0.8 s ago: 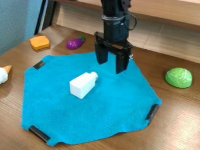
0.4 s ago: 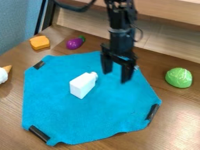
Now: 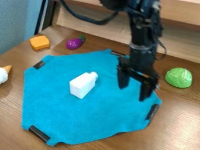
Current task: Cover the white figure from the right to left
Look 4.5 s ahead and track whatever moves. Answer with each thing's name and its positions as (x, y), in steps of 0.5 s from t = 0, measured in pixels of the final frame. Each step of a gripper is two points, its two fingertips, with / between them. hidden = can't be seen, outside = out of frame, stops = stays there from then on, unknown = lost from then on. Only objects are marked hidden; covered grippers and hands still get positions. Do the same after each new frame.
blue cloth with black tape: (87, 96) (88, 96) (89, 96) (90, 96) (92, 99) (87, 98) (79, 94) (76, 89) (75, 86) (74, 88)
white toy bottle: (83, 85) (83, 85) (84, 85) (85, 85) (91, 87) (94, 89) (94, 89) hidden hidden hidden
black robot gripper: (123, 88)/(143, 100) (132, 105)/(155, 119) (136, 107)/(157, 119) (141, 110)/(159, 118) (148, 115)/(157, 119) (140, 98)/(144, 99) (112, 74)/(116, 73) (80, 62)/(85, 61) (71, 65)/(76, 64) (65, 75)/(74, 78)

